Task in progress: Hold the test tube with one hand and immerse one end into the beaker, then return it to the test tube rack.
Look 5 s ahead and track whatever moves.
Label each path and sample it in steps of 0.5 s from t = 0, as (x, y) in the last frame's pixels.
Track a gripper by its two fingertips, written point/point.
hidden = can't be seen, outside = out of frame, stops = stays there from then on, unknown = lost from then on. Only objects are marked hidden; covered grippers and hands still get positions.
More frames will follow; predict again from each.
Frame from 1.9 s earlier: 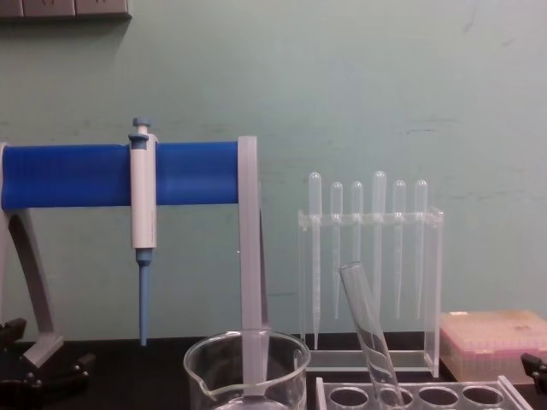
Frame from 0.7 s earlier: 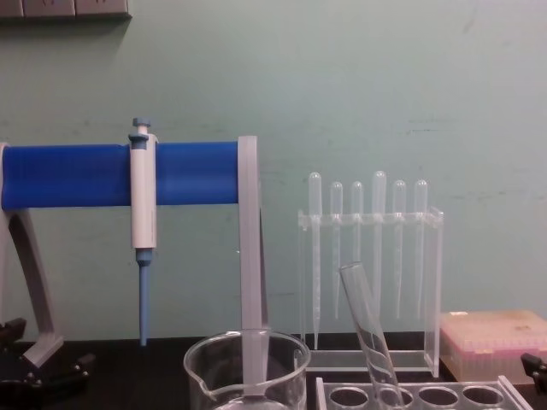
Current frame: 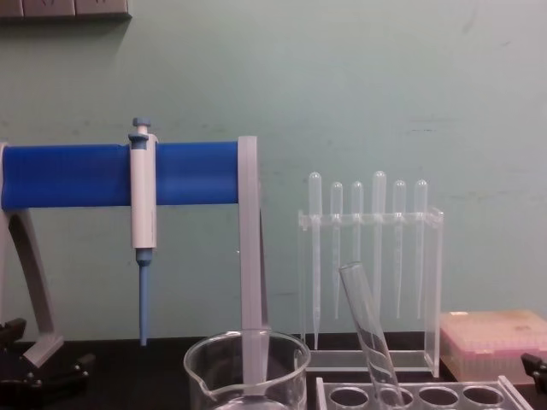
glass test tube: (381, 378) (381, 378) (381, 378) (381, 378) (381, 378) (385, 374) (391, 303) (393, 272) stops
robot's right gripper: (532, 364)/outside (523, 321)/outside (419, 336)/(469, 287) (358, 338)/(402, 295) (334, 326)/(369, 295) (344, 317)/(357, 305) (356, 241)/(368, 235) (364, 200)/(377, 195) stops

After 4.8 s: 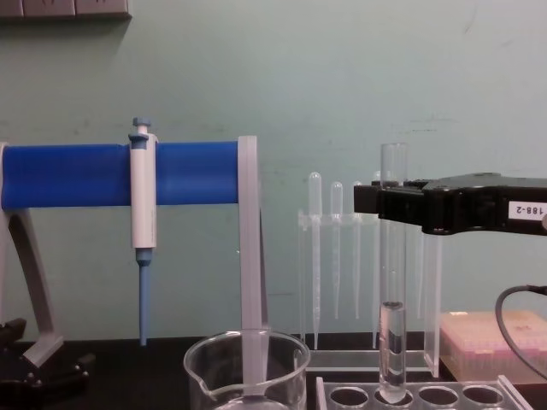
glass test tube: (393, 273) (393, 273) (393, 273) (393, 273) (393, 273) (367, 260) (323, 239) (280, 217) (266, 247) (260, 291) (254, 334)
robot's right gripper: (364, 201)/(377, 196) (364, 201)/(377, 196) (364, 201)/(377, 196) (364, 201)/(377, 196) (364, 201)/(377, 196) (364, 201)/(377, 196) (352, 171)/(366, 166) (261, 130)/(276, 126) (209, 194)/(224, 188) (214, 272)/(229, 263) (225, 277)/(241, 269)

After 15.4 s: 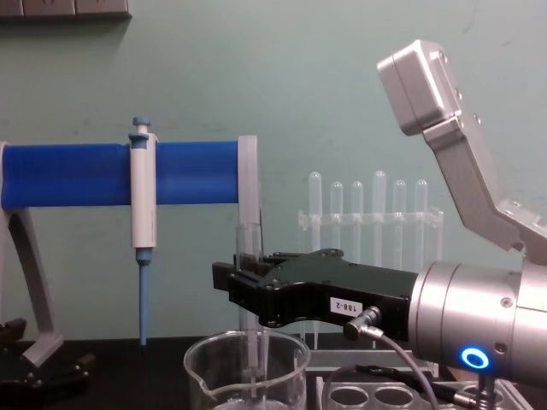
glass test tube: (251, 341) (251, 341) (248, 323) (266, 223) (311, 196) (363, 251) (403, 300) (395, 328) (388, 361) (384, 378) (380, 380)
robot's right gripper: (222, 275)/(238, 267) (222, 275)/(238, 267) (222, 275)/(238, 267) (218, 144)/(234, 140) (347, 108)/(361, 105) (380, 196)/(394, 190) (375, 225)/(389, 219) (363, 260)/(377, 253) (351, 297)/(364, 287) (346, 318)/(362, 306) (399, 338)/(442, 306)

